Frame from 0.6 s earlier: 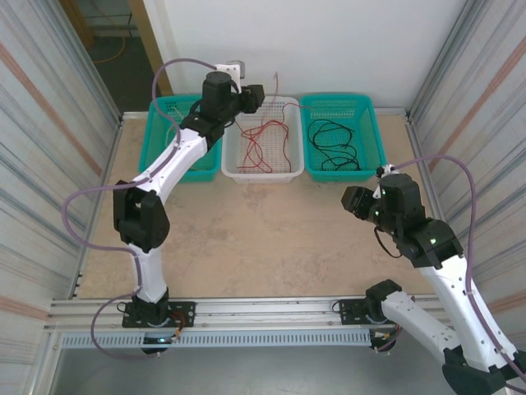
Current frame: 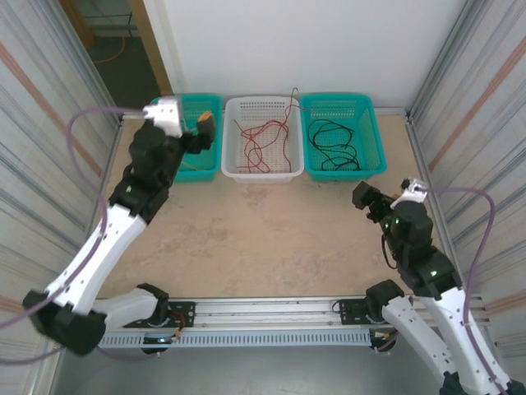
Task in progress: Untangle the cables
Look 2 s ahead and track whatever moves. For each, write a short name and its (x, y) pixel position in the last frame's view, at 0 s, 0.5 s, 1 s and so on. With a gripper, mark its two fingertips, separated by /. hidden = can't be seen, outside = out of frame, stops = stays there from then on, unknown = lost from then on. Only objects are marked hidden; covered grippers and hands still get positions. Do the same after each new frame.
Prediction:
robot's left gripper: (173, 115)/(208, 116) (130, 203)/(160, 198) (152, 185)/(180, 183) (158, 188)/(186, 188) (163, 184)/(190, 186)
robot's right gripper: (364, 183)/(392, 195) (376, 189)/(405, 200) (357, 186)/(384, 190) (352, 182)/(378, 184) (352, 181)/(378, 184)

